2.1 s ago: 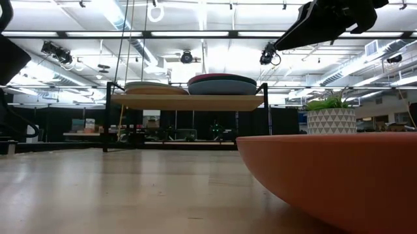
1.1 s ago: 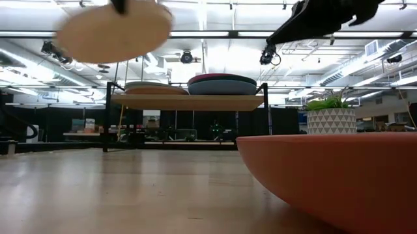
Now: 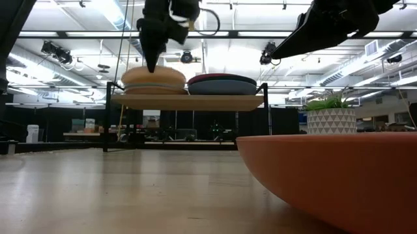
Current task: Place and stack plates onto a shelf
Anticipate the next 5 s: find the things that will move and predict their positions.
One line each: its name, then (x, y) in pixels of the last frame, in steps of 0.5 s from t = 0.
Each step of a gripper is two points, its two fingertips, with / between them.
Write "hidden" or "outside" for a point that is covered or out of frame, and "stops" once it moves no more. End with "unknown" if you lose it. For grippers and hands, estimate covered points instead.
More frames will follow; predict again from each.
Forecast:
red-orange plate: (384, 181) (384, 181) (384, 181) (384, 181) (384, 181) (384, 181) (384, 181) (384, 181) (384, 181) (384, 181) (378, 173)
robot's left gripper: (151, 72)/(151, 72) (146, 80)/(145, 80) (167, 59)/(165, 58) (169, 62)/(165, 61) (145, 59)/(145, 60) (139, 74)/(140, 77) (160, 57)/(157, 53) (169, 51)/(164, 45) (156, 51)/(148, 46) (140, 54)/(130, 48) (140, 54)/(131, 49)
robot's right gripper: (274, 58)/(273, 58) (274, 57)/(273, 57) (274, 58)/(273, 58) (276, 60)/(275, 60) (274, 57)/(273, 57) (273, 54)/(272, 55) (275, 57)/(273, 57) (296, 75)/(290, 80) (332, 119)/(320, 123) (350, 137)/(330, 140) (345, 148)/(339, 148)

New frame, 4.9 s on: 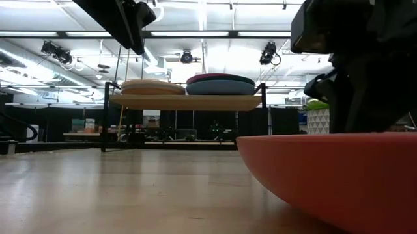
red-orange plate: (384, 181) (335, 122) (285, 64) (249, 57) (216, 62) (220, 76) stops
robot's left gripper: (140, 54)/(131, 49) (151, 53)/(143, 50) (133, 85)/(122, 85) (128, 106)/(118, 107) (139, 94)/(131, 92) (134, 84)/(125, 80) (150, 56)/(143, 51) (126, 66)/(116, 63) (144, 67)/(138, 66) (162, 69)/(158, 68) (161, 69)/(156, 68)
robot's right gripper: (347, 148)/(336, 148) (333, 111)/(333, 111) (278, 62)/(278, 62) (241, 46)/(241, 46) (230, 63)/(230, 63) (232, 79)/(234, 81) (249, 58)/(249, 62) (312, 83)/(305, 88) outside outside outside

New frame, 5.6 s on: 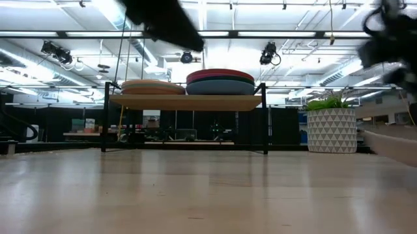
pale beige plate: (414, 148) (355, 119) (285, 105) (265, 109) (255, 105) (223, 72) (179, 49) (161, 65) (156, 76) (156, 81) (156, 82)
robot's left gripper: (200, 49)/(200, 44) (229, 72)/(237, 60) (232, 83)/(243, 74) (229, 94)/(233, 90) (228, 92)/(230, 90) (204, 53)/(205, 50) (163, 40)/(165, 39) (141, 57)/(143, 56) (143, 75)/(145, 74) (139, 79)/(145, 74) (148, 70)/(153, 65)
robot's right gripper: outside (343, 102)/(343, 102) (297, 94)/(297, 94) (283, 89)/(283, 89) (277, 74)/(278, 78) (295, 7)/(295, 17) (302, 23)/(300, 31) (302, 40)/(301, 47) (299, 35)/(298, 43) stops

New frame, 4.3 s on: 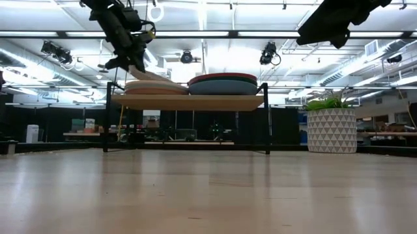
robot's left gripper: (140, 79)/(145, 76) (138, 74)/(146, 69) (172, 49)/(173, 43) (195, 22)/(190, 12) (172, 57)/(166, 48) (153, 71)/(146, 62) (136, 80)/(128, 71) (118, 101)/(110, 94) (112, 97)/(99, 94) (122, 69)/(111, 64) (122, 67)/(112, 61)
robot's right gripper: (299, 35)/(298, 43) (298, 33)/(297, 41) (297, 32)/(295, 39) (299, 30)/(298, 36) (318, 43)/(317, 50) (327, 47)/(326, 54) (329, 62)/(327, 69) (328, 73)/(325, 76) stops

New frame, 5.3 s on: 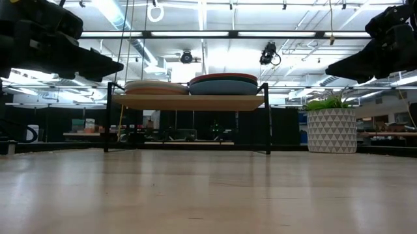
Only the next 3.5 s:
robot's left gripper: (122, 67)/(112, 61) (112, 69)/(100, 63) (106, 60)/(93, 54) stops

